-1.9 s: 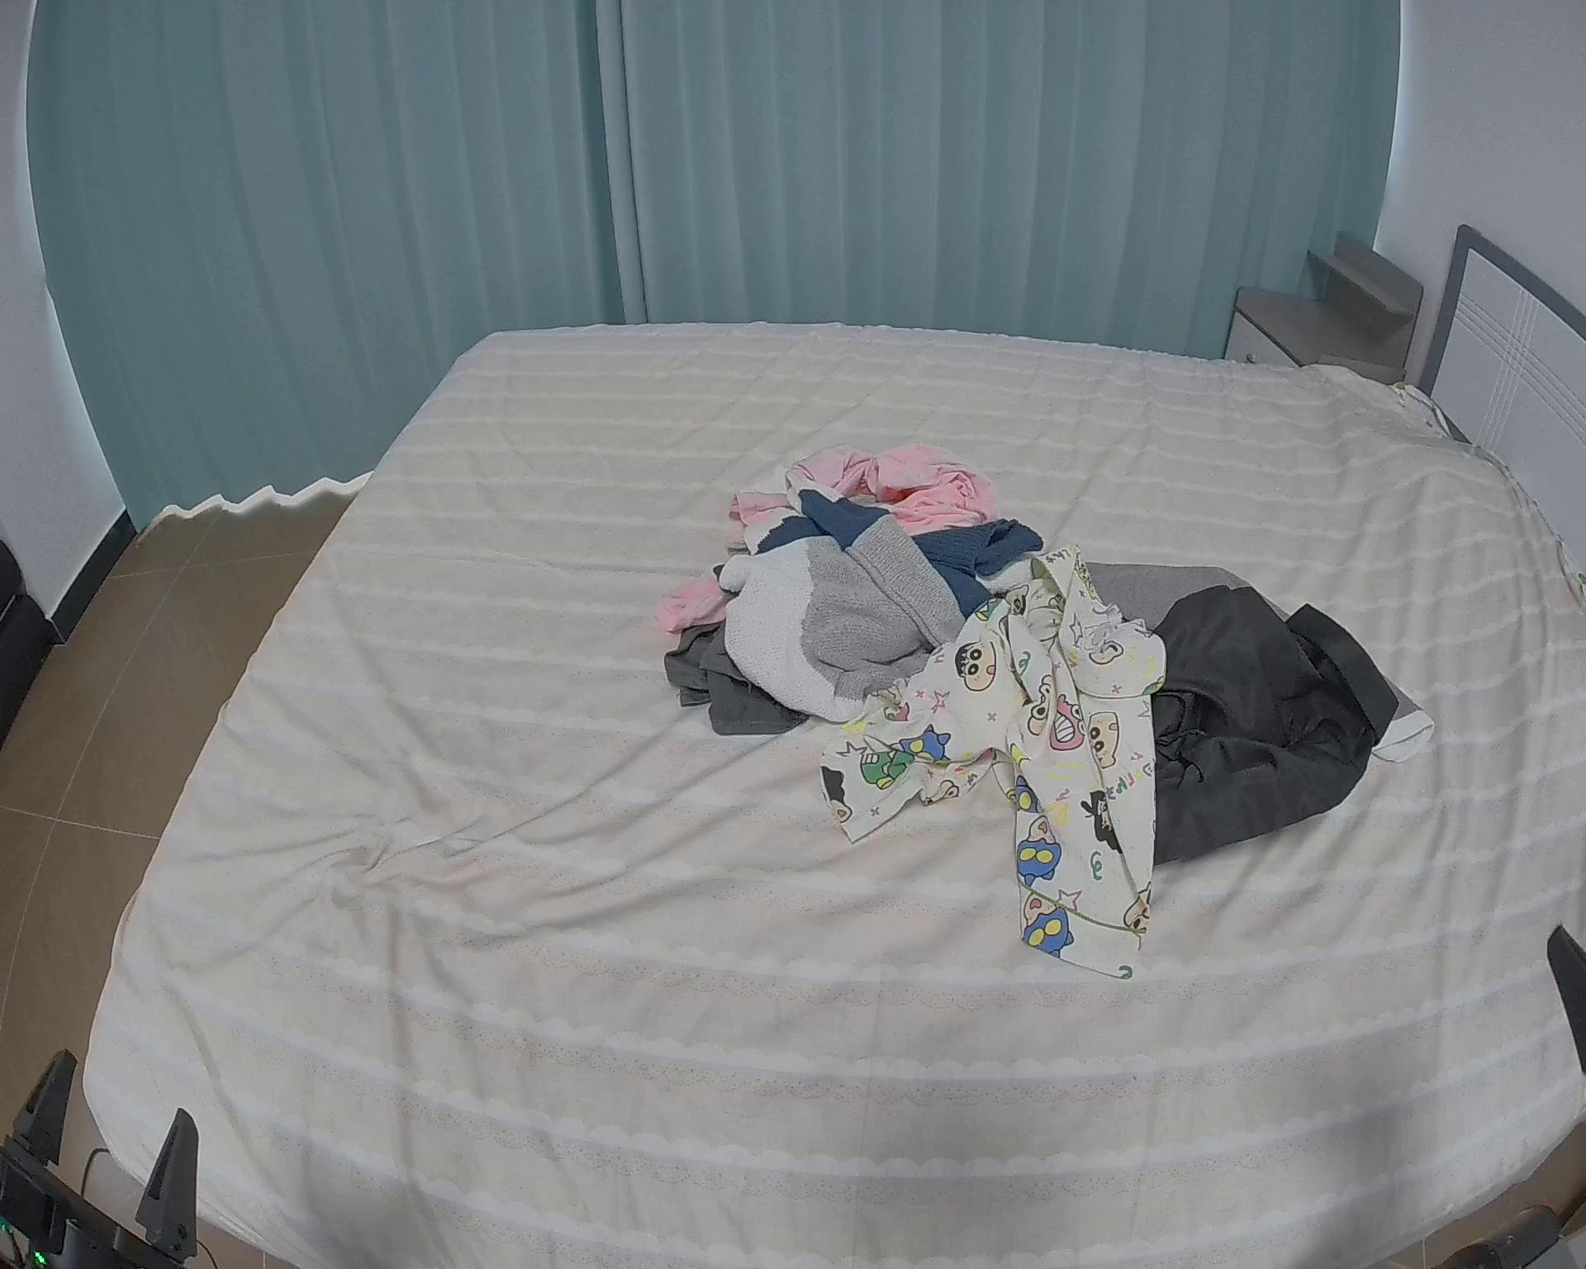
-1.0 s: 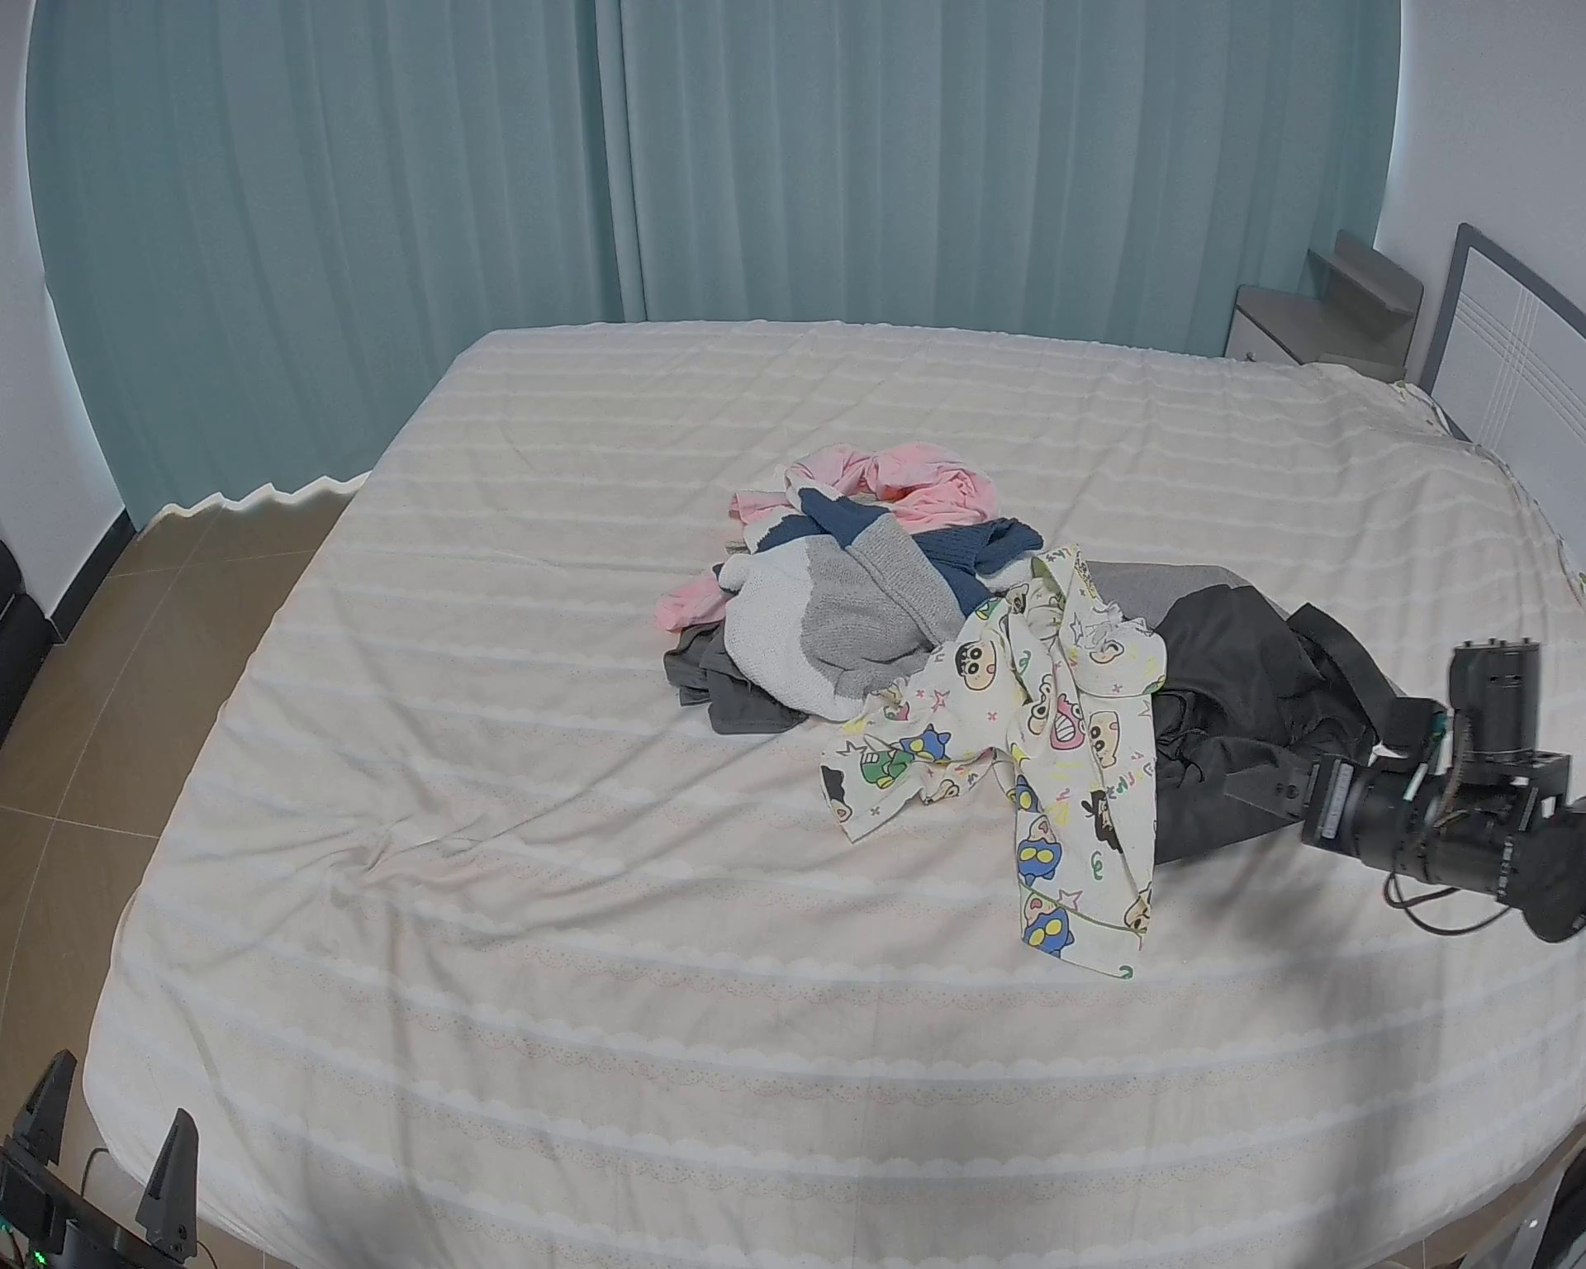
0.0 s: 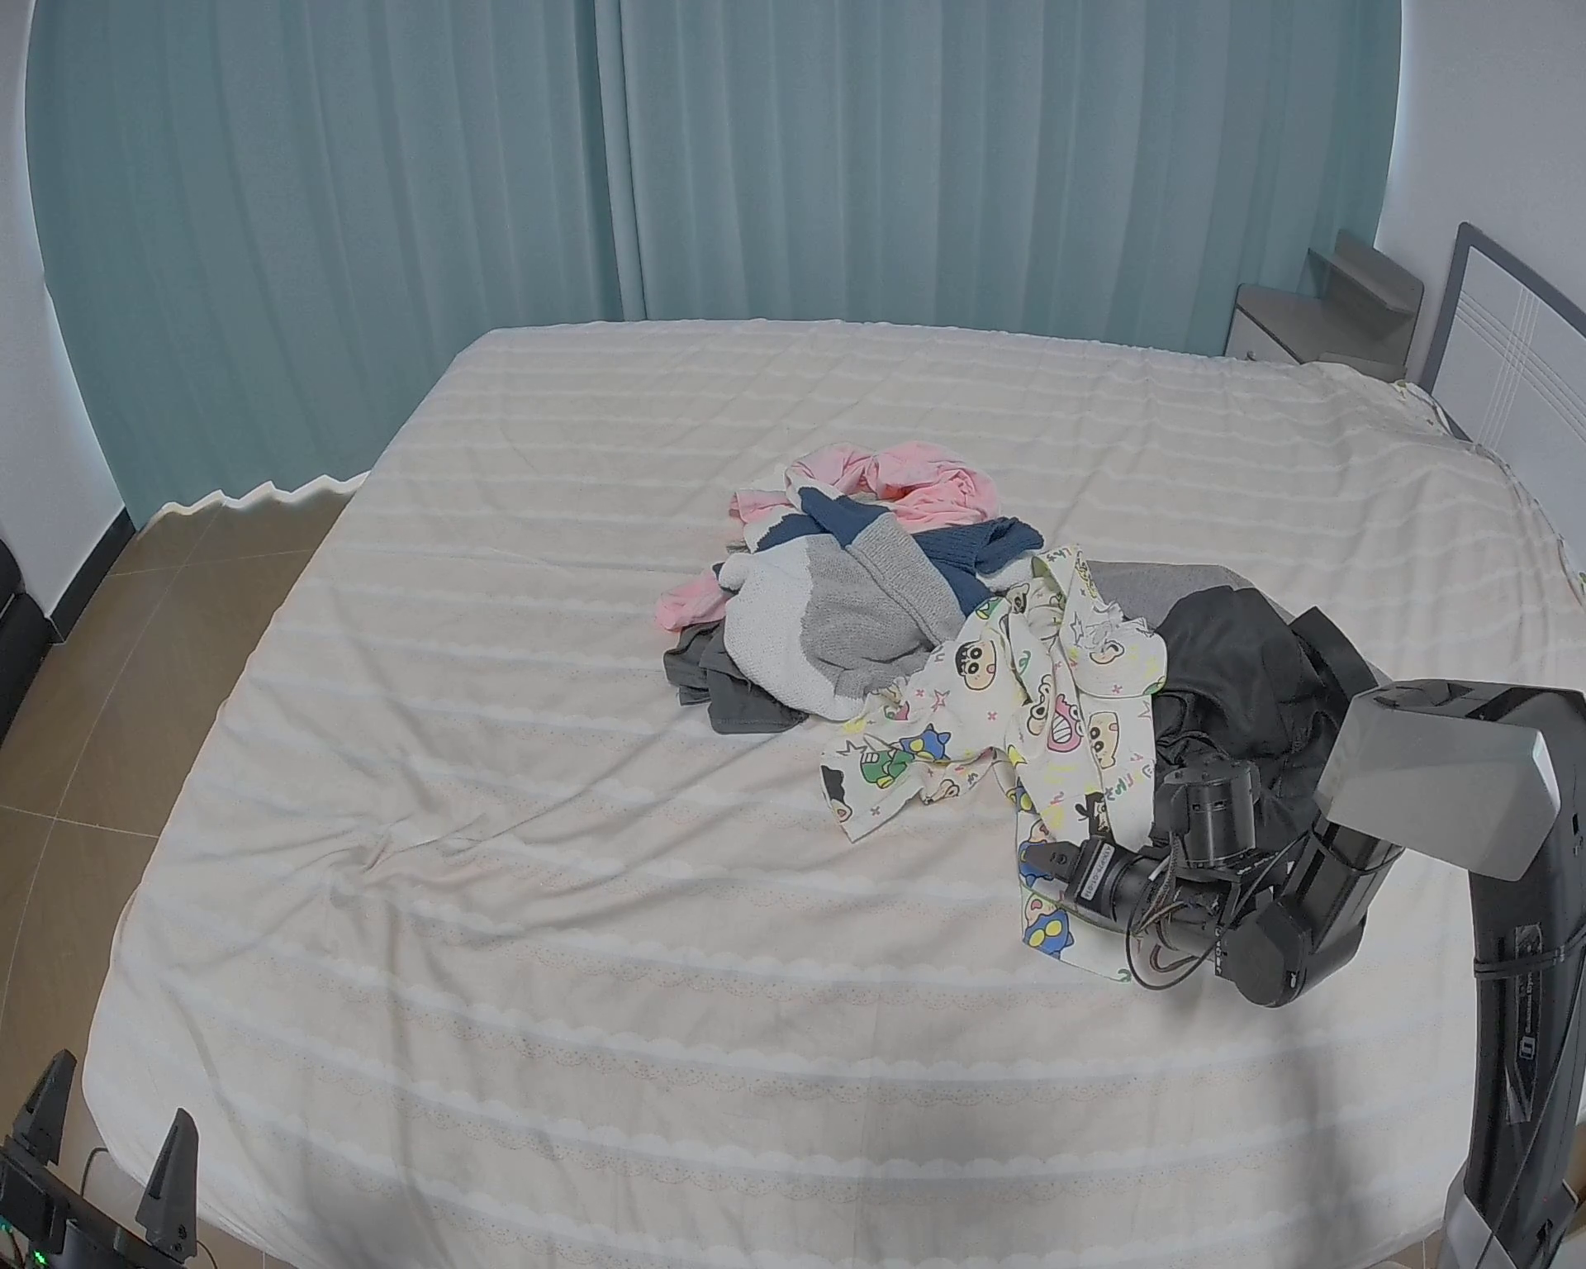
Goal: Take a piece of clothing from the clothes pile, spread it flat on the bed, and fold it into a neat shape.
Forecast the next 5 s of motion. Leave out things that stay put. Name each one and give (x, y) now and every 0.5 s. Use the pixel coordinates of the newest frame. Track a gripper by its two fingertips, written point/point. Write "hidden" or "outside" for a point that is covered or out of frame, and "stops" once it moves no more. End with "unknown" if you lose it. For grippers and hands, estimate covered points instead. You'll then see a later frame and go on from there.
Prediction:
cartoon-print pajama shirt: (1036, 739) (1036, 739) (1032, 736) (1028, 734) (1021, 717) (1038, 707) (1108, 698) (1140, 698) (1137, 679) (1132, 646) (1120, 633)
robot's left gripper: (69, 1063)/(178, 1121) (69, 1063)/(178, 1121) (69, 1063)/(178, 1121) (69, 1063)/(178, 1121) (69, 1063)/(178, 1121) (73, 1062)/(185, 1127) (18, 1012)/(132, 1242) (260, 965)/(325, 1185) (647, 916)/(754, 1068) (813, 951)/(949, 1018) (775, 984)/(904, 1036)
robot's right gripper: (1028, 844)/(1108, 884) (1039, 865)/(1120, 905) (1032, 851)/(1110, 902) (1027, 865)/(1046, 877) (1066, 816)/(1070, 819) (1154, 671)/(1158, 675) (1254, 516)/(1256, 521) (1260, 438)/(1261, 443) (1254, 347)/(1254, 354) (1240, 206)/(1238, 216) (1209, 154)/(1208, 165)

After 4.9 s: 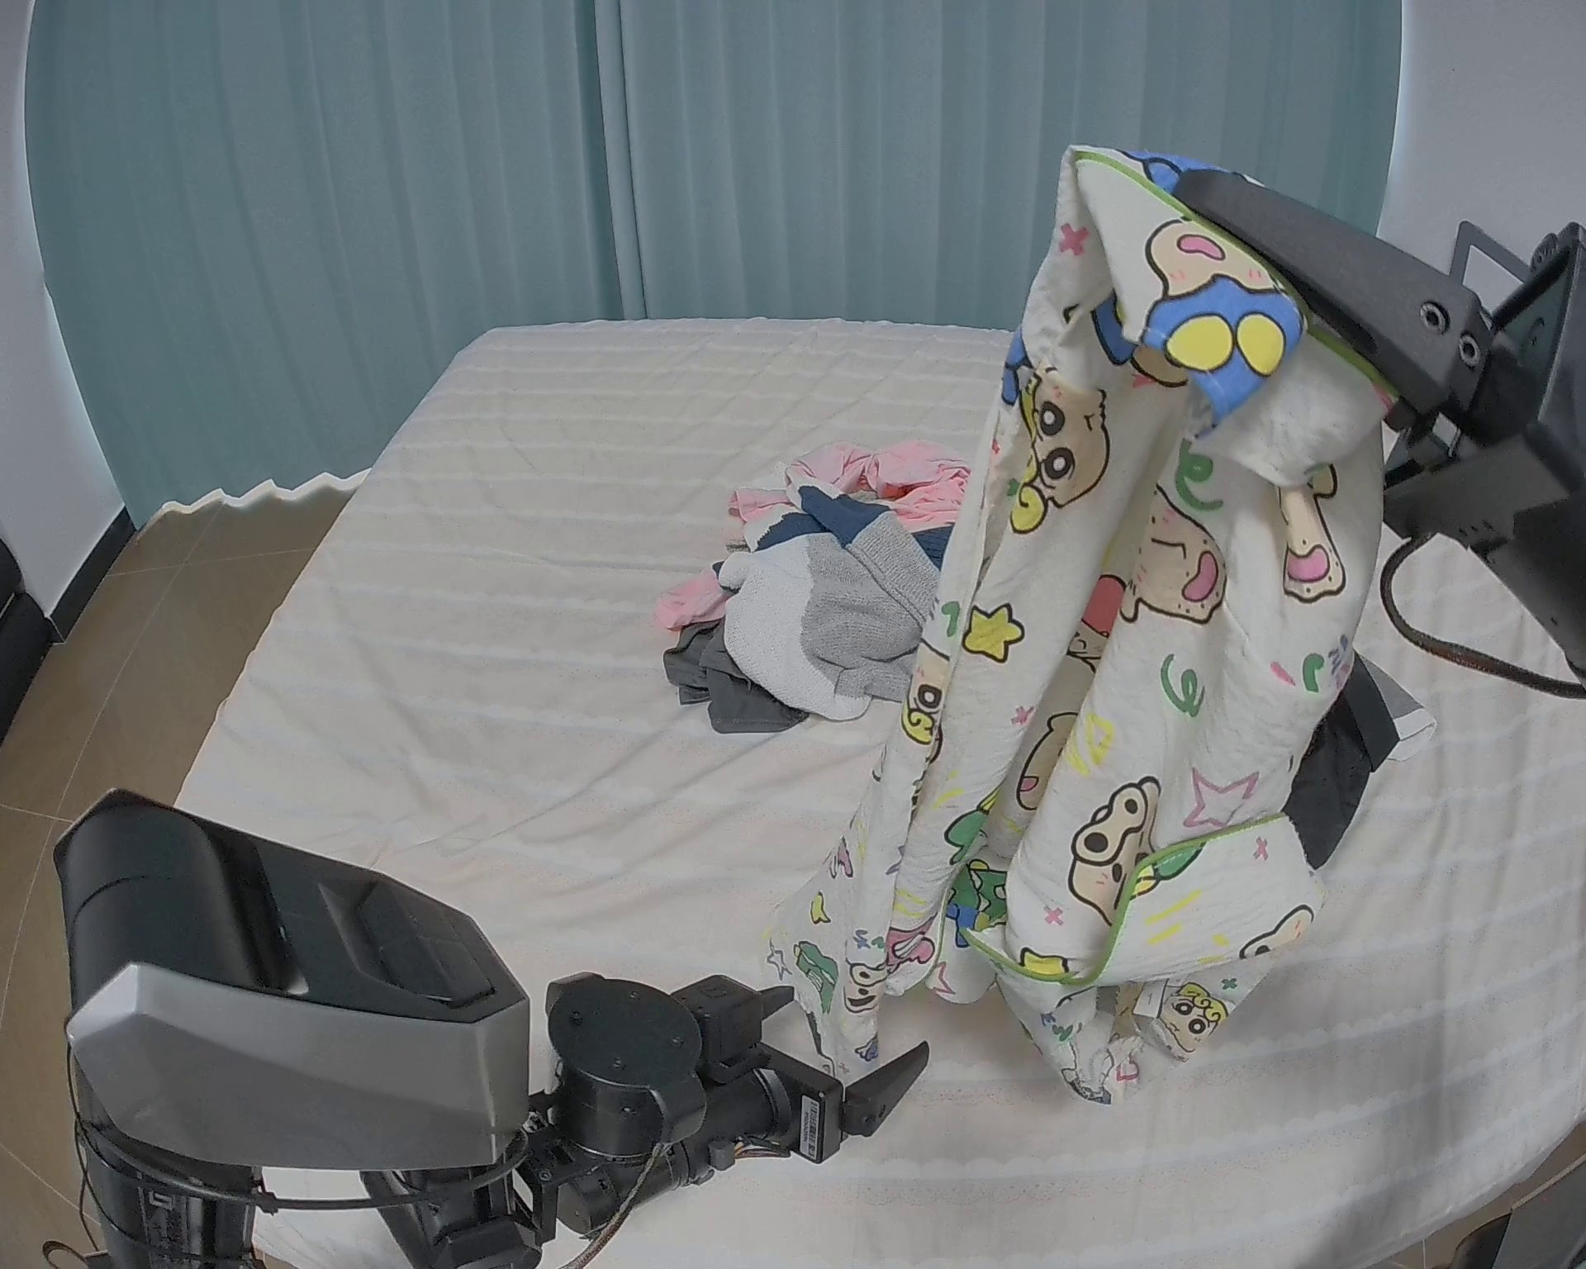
cartoon-print pajama shirt: (1120, 632) (1120, 638) (1120, 643) (1116, 687) (1076, 741) (985, 663) (902, 575) (895, 581) (887, 610) (882, 622) (884, 624)
robot's left gripper: (789, 988)/(918, 1041) (755, 957)/(889, 1006) (774, 947)/(847, 969) (769, 948)/(775, 949) (618, 769)/(625, 769) (373, 424)/(380, 422) (230, 294)/(235, 291) (191, 309)/(196, 306) (169, 322)/(174, 319) stops
robot's right gripper: (1210, 147)/(1209, 159) (1208, 176)/(1207, 186) (1215, 180)/(1215, 190) (1243, 222)/(1243, 231) (1321, 358)/(1322, 363) (1402, 304)/(1403, 309) (1499, 225)/(1497, 231) (1531, 244)/(1528, 250) (1530, 269)/(1527, 274) (1520, 289)/(1518, 295) (1511, 305)/(1508, 311)

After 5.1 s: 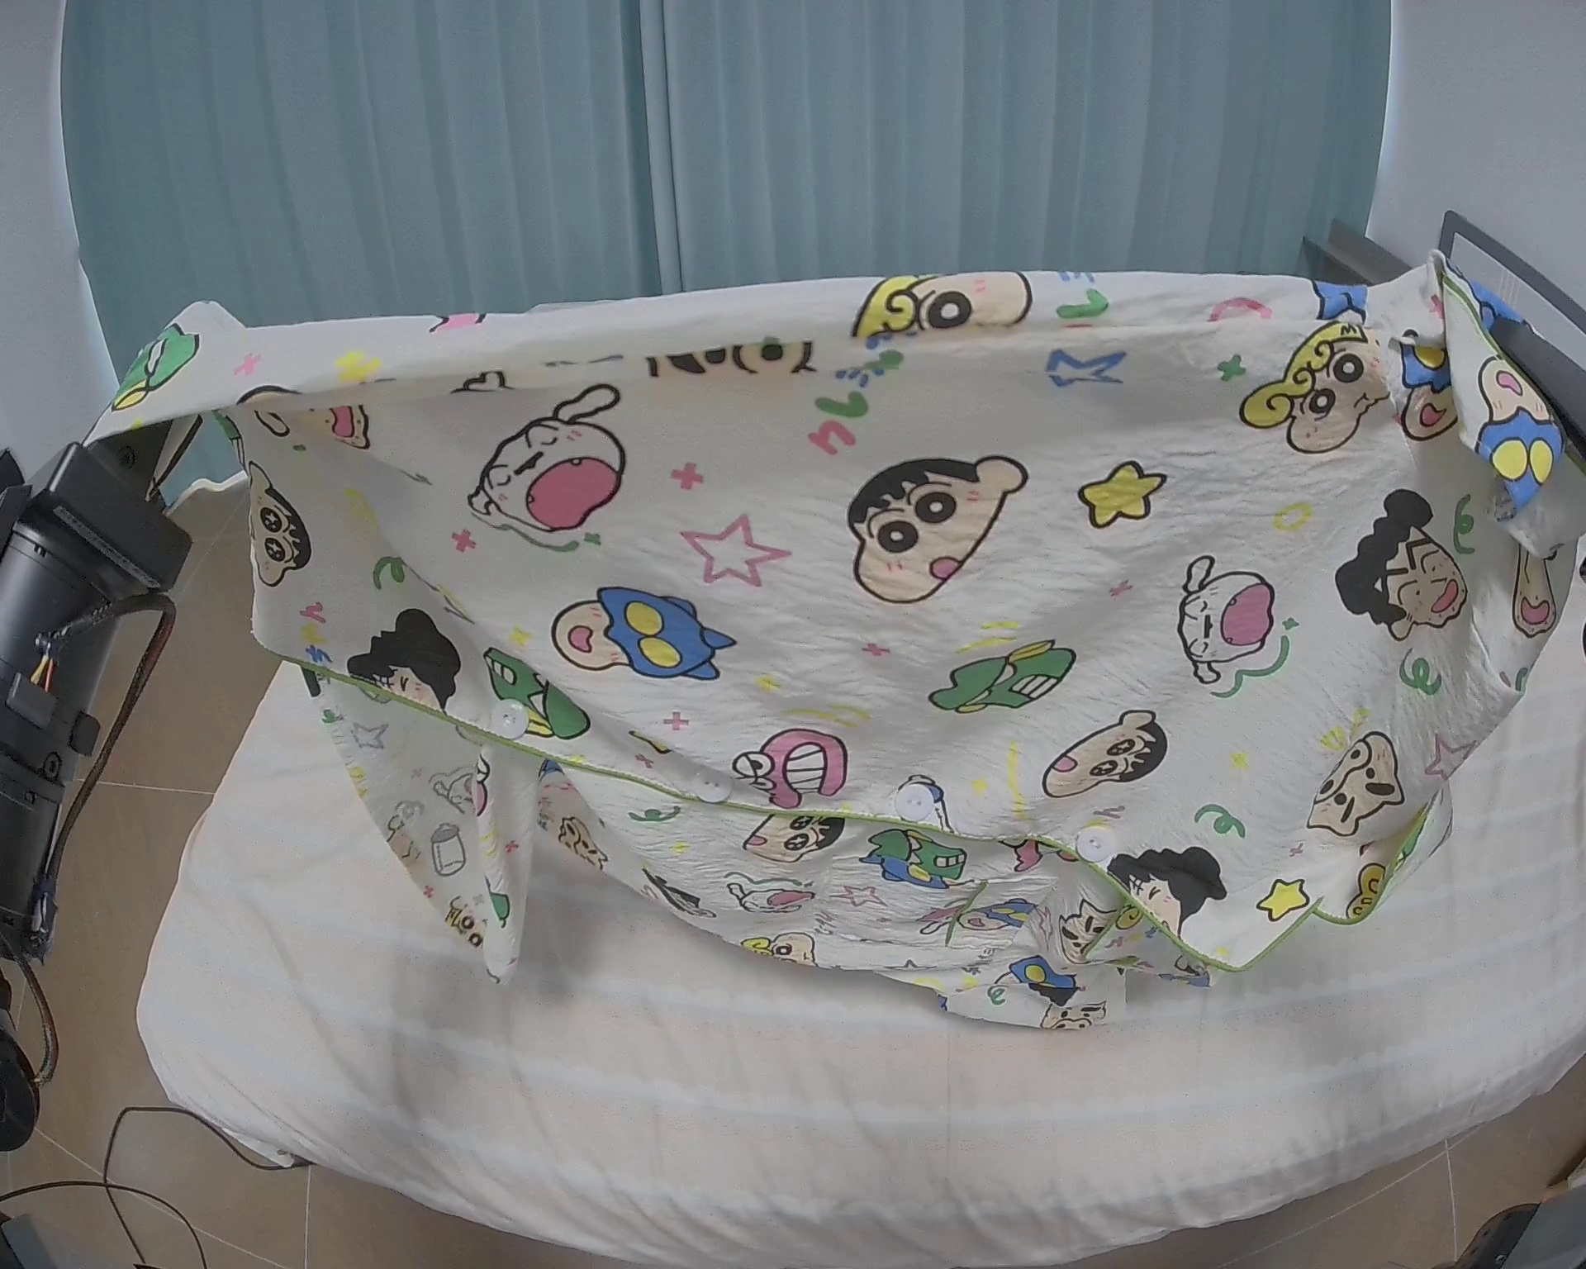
cartoon-print pajama shirt: (885, 625) (881, 632) (884, 640) (892, 632) (900, 611) (878, 647) (900, 758) (917, 813) (910, 837) (887, 872) (868, 904)
robot's left gripper: (167, 327)/(171, 323) (161, 337)/(166, 333) (161, 369)/(165, 366) (162, 403)/(167, 400) (156, 408)/(161, 405) (100, 398)/(104, 395) (169, 550)/(174, 549) (271, 693)/(276, 692) (335, 656)/(340, 655) (402, 622)/(408, 621) (477, 637)/(482, 635)
robot's right gripper: (1509, 306)/(1506, 312) (1506, 307)/(1503, 313) (1506, 311)/(1503, 317) (1508, 320)/(1505, 326) (1551, 301)/(1548, 306) outside (1555, 407)/(1551, 411) (1435, 533)/(1434, 536) (1351, 514)/(1352, 517) (1257, 512)/(1259, 515) (1167, 541)/(1171, 544)

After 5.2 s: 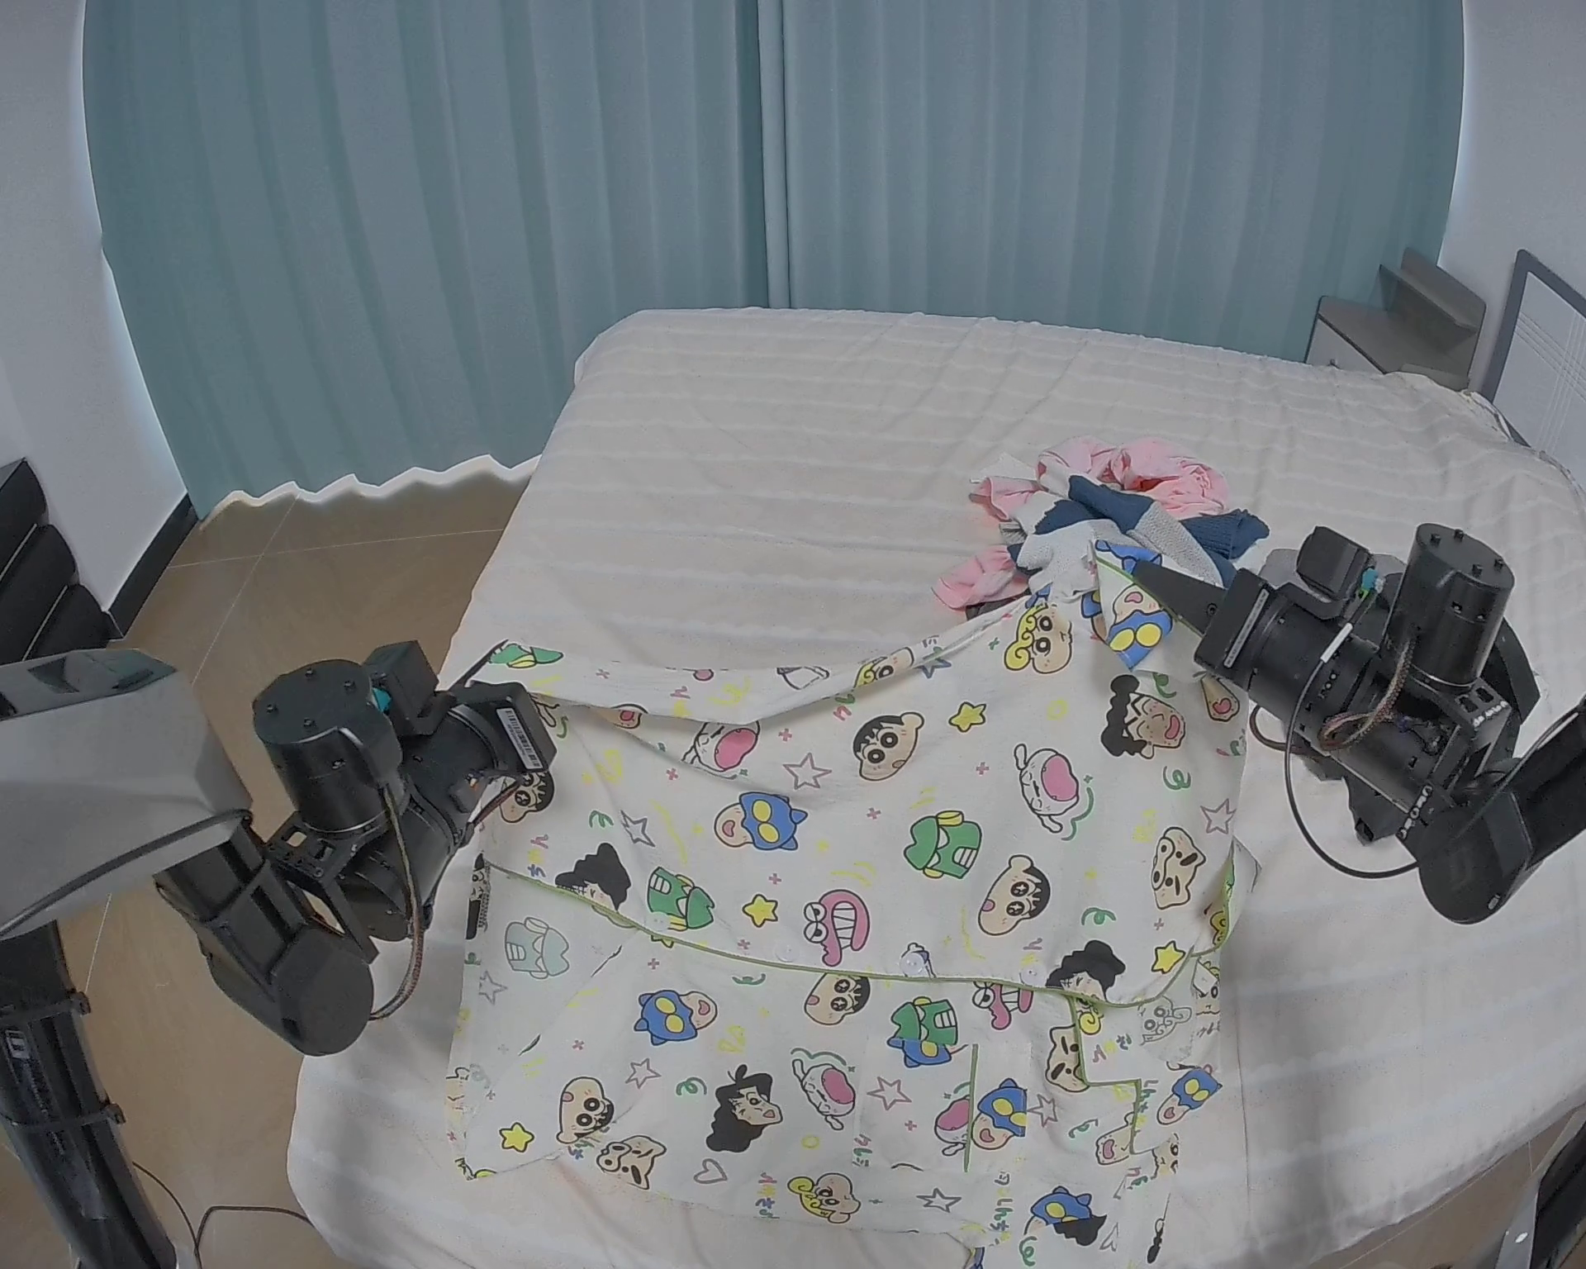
cartoon-print pajama shirt: (862, 912) (851, 921) (840, 930) stops
robot's left gripper: (499, 647)/(504, 646) (526, 648)/(530, 647) (527, 654)/(531, 653) (450, 668)/(543, 637) (422, 708)/(513, 677) (433, 890)/(521, 865) (457, 1019)/(536, 973) (459, 1053)/(545, 1011) (477, 1079)/(569, 1043) (502, 1013)/(506, 1010) (458, 937)/(462, 935)
robot's right gripper: (1141, 556)/(1145, 558) (1085, 572)/(1089, 574) (1046, 589)/(1050, 591) (1011, 573)/(1074, 623) (1085, 599)/(1140, 664) (1139, 710)/(1201, 778) (1245, 755)/(1294, 829) (1234, 766)/(1283, 837) (1223, 776)/(1274, 845) stops

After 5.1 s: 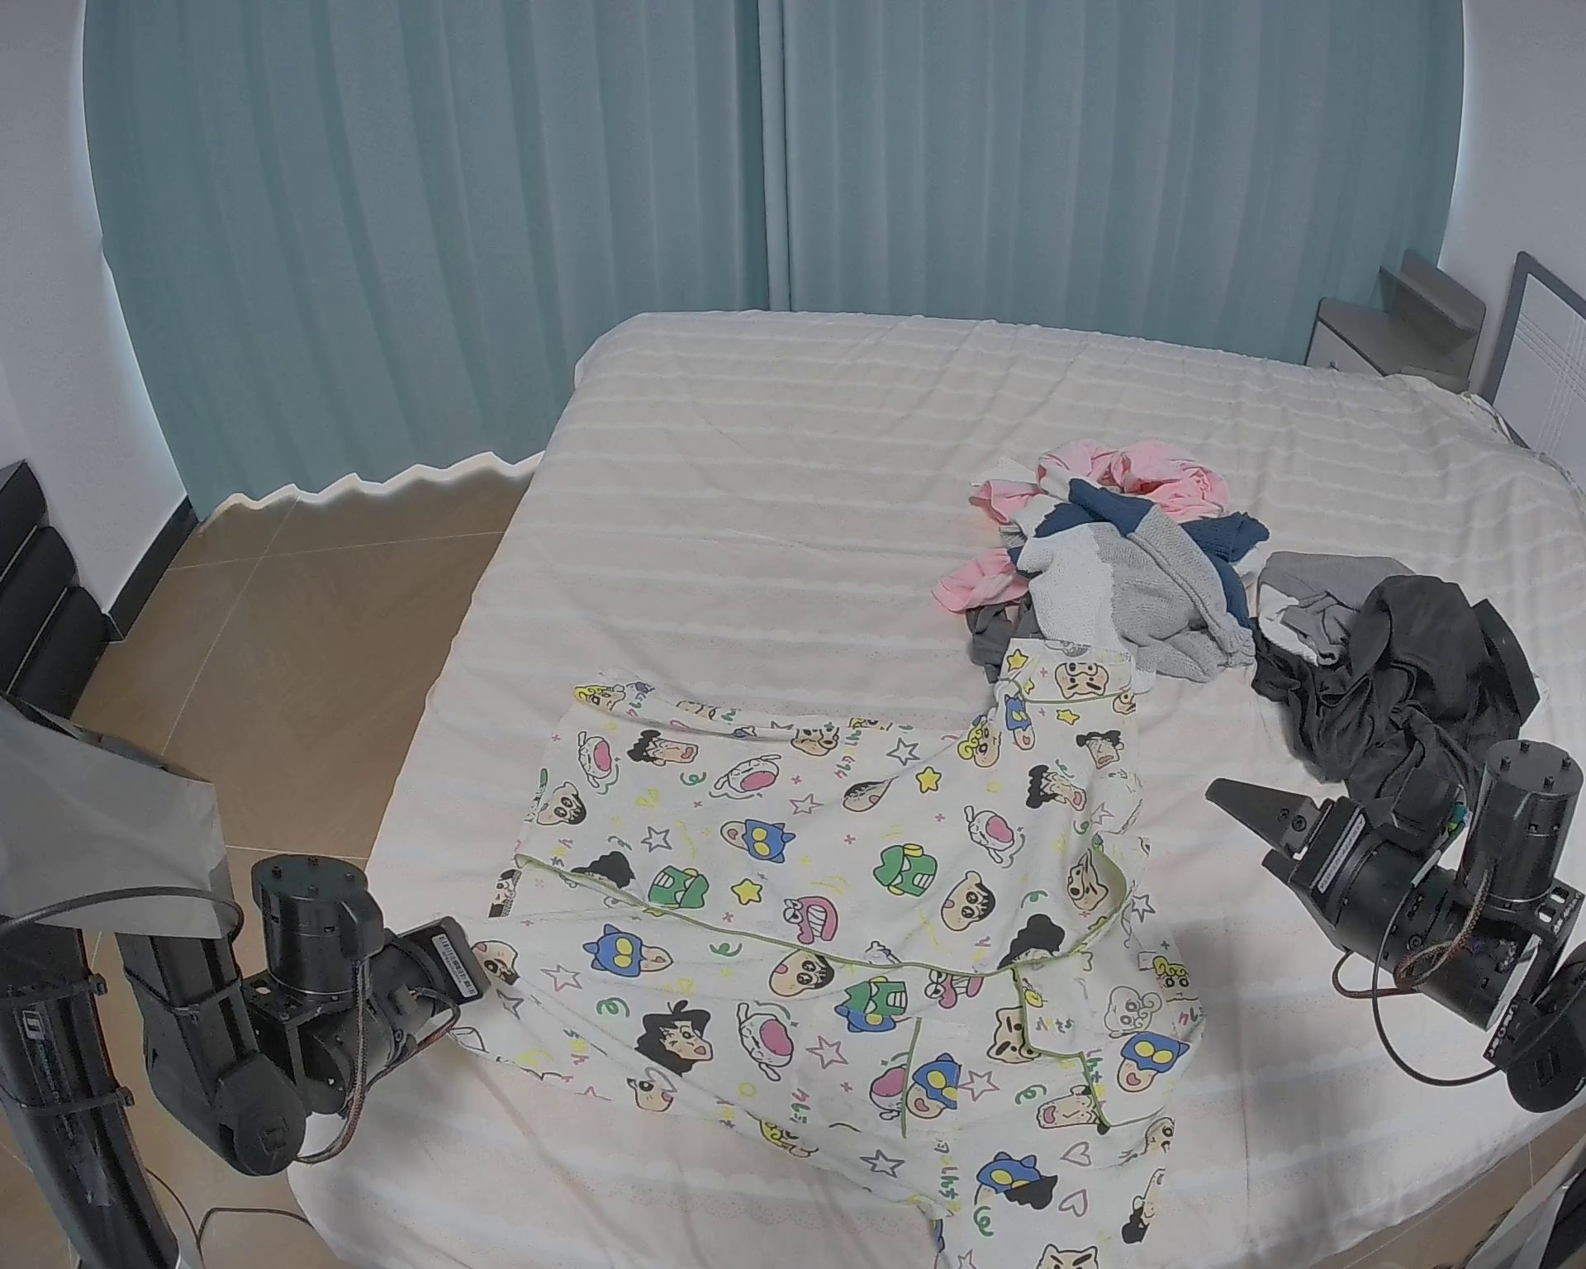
cartoon-print pajama shirt: (838, 939) (828, 942) (828, 942) (828, 942) (828, 942) (828, 942) (828, 942) (828, 942) (833, 942) (854, 942) (887, 942)
robot's left gripper: (448, 930)/(452, 929) (426, 974)/(470, 960) (408, 967)/(493, 928) (445, 978)/(495, 942) (442, 1004)/(486, 965) stops
robot's right gripper: (1219, 776)/(1270, 844) (1211, 790)/(1267, 855) (1187, 873)/(1260, 915) (1126, 915)/(1202, 931) (1092, 921)/(1170, 930) (1103, 932)/(1180, 941) (1106, 962)/(1183, 966) (1133, 956)/(1158, 957) (1180, 950)/(1183, 951) (1255, 943)/(1258, 944) (1289, 923)/(1292, 923)

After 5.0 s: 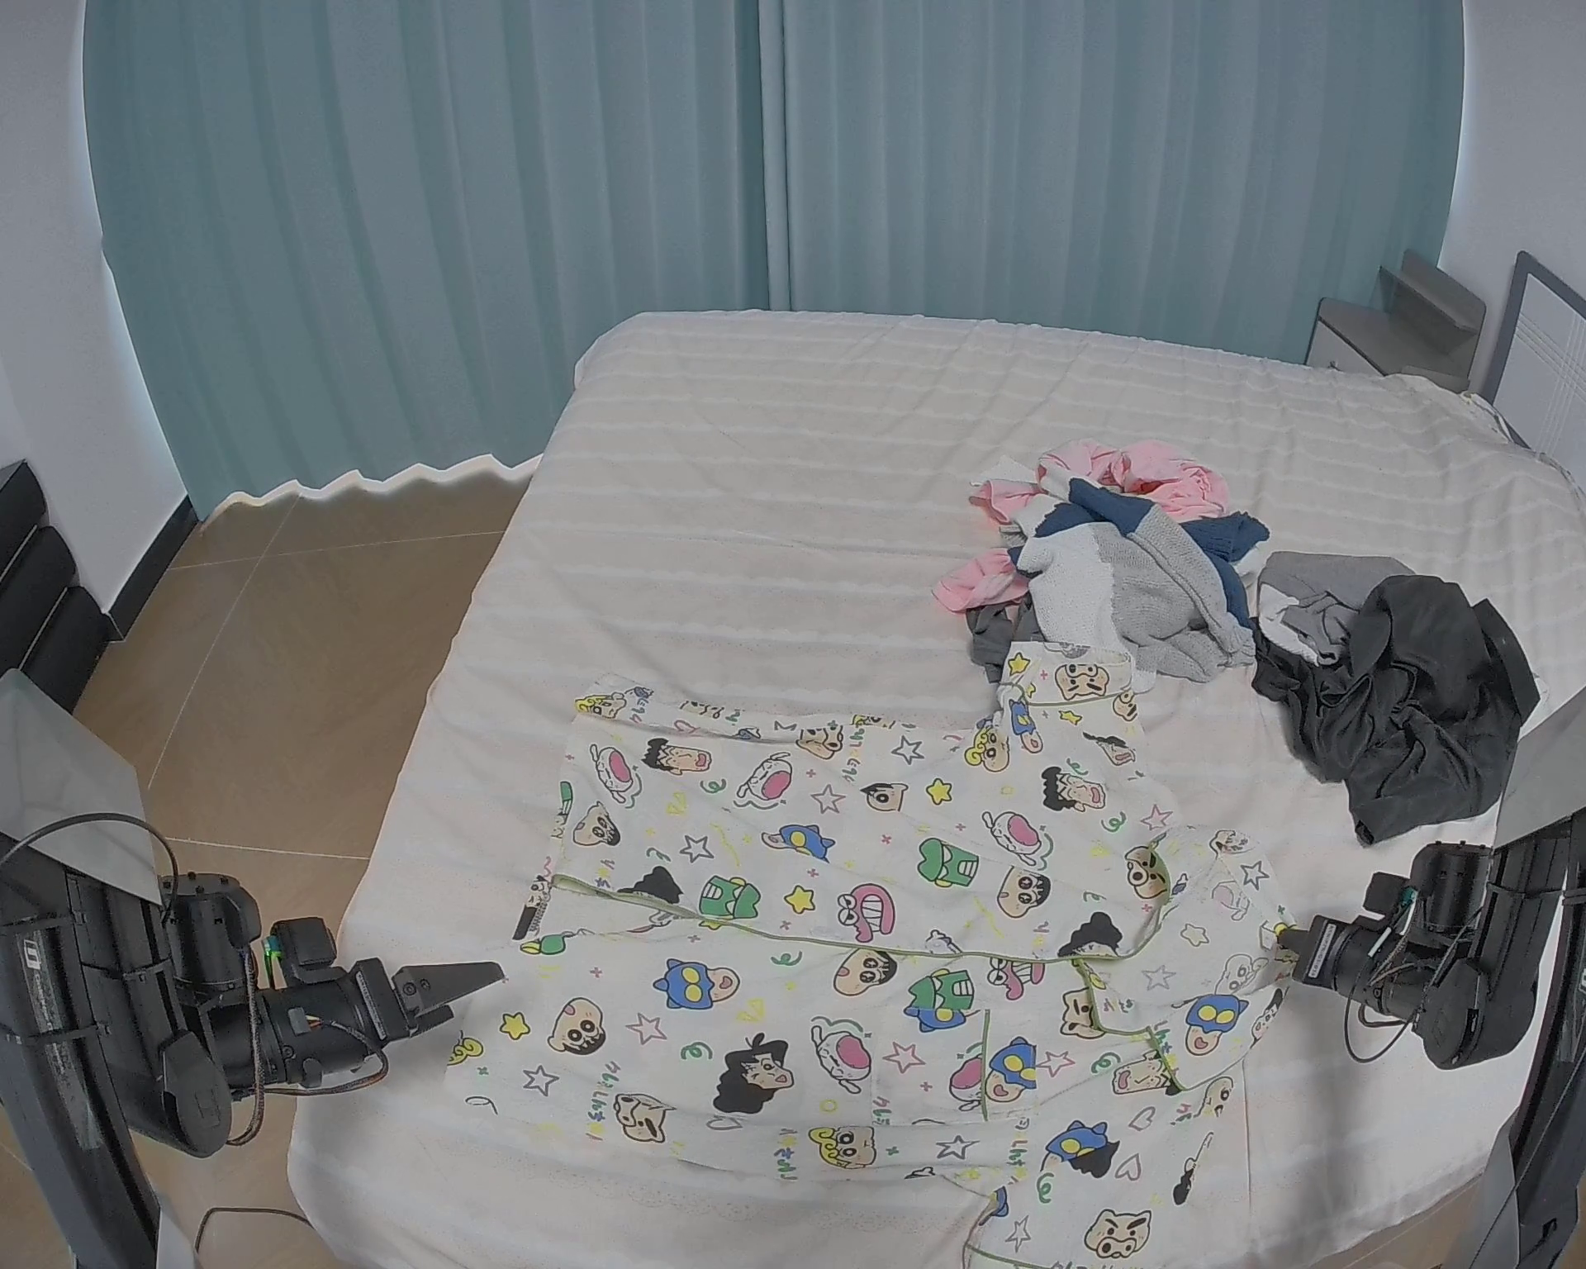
robot's left gripper: (444, 1009)/(489, 971) (449, 1022)/(498, 989) (456, 1064)/(525, 1050) (475, 1082)/(544, 1073) (498, 1076)/(502, 1076) (487, 1081)/(491, 1081) (492, 1083)/(496, 1083) (494, 1080)/(498, 1079) (496, 1075)/(500, 1075) (458, 1085)/(543, 1078) (454, 1068)/(540, 1058)
robot's right gripper: (1289, 923)/(1292, 923) (1304, 885)/(1312, 887) (1280, 884)/(1346, 904) (1281, 919)/(1348, 939) (1283, 925)/(1351, 944) (1256, 963)/(1326, 978) (1170, 1071)/(1252, 1065) (1183, 1094)/(1267, 1088) (1188, 1083)/(1272, 1077) (1191, 1094)/(1276, 1087) (1196, 1101)/(1282, 1093)

